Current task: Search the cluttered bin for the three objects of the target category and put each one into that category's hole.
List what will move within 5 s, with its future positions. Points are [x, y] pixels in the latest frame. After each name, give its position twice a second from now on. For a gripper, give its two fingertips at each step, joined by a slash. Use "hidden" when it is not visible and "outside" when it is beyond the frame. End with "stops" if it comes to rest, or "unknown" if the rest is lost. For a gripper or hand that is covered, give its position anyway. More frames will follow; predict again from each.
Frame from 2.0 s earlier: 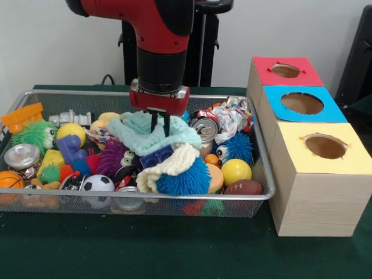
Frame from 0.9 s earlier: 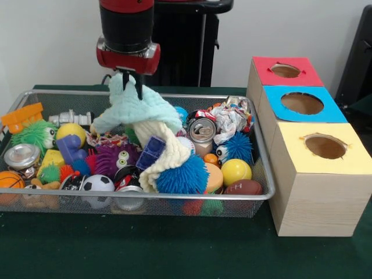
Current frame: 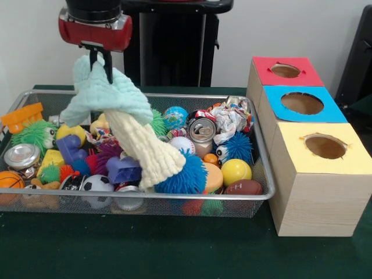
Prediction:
mint green cloth: [106, 95] [84, 90] [69, 96] [59, 106] [55, 127] [57, 156] stops
cream cloth: [144, 146] [125, 145] [115, 141] [111, 145] [114, 150] [115, 155] stops
indigo plastic toy: [124, 170] [114, 173] [113, 171] [113, 171] [115, 170] stops
large blue spiky ball: [181, 173] [176, 170] [173, 169] stops
gripper: [97, 82]/[97, 82] [72, 79]/[72, 79] [58, 85]/[58, 85] [45, 94]/[45, 94] [55, 97]/[30, 94] [61, 99]/[35, 96] [97, 110]/[72, 108] [141, 132]/[118, 133] [153, 142]/[132, 143] [145, 140]/[125, 141] [146, 135]/[127, 135]

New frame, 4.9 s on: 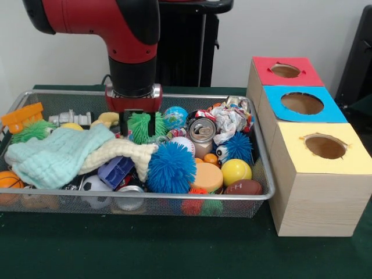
green spiky ball: [146, 127] [147, 126] [148, 129] [148, 130] [148, 130] [149, 129] [149, 129] [150, 134] [151, 137] [150, 140] [150, 142]
gripper: [145, 136]/[125, 136] [156, 129]/[137, 130] [163, 138]/[144, 139] [164, 142]/[145, 143] [164, 142]/[145, 143] [163, 142]/[144, 143] [164, 143]/[145, 143] [163, 149]/[144, 149] [163, 154]/[144, 154] [160, 160]/[141, 160] [159, 160]/[141, 161]

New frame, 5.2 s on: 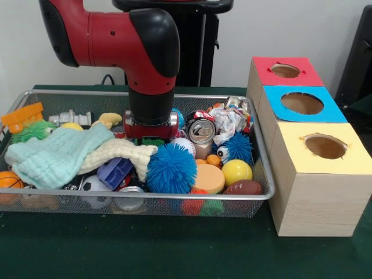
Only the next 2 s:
green spiky ball: [150, 142] [150, 142] [151, 139] [153, 136] [153, 135]
gripper: [158, 161]/[142, 161] [158, 161]/[143, 161] [156, 154]/[148, 154] [153, 149]/[153, 149] [153, 147]/[153, 147]

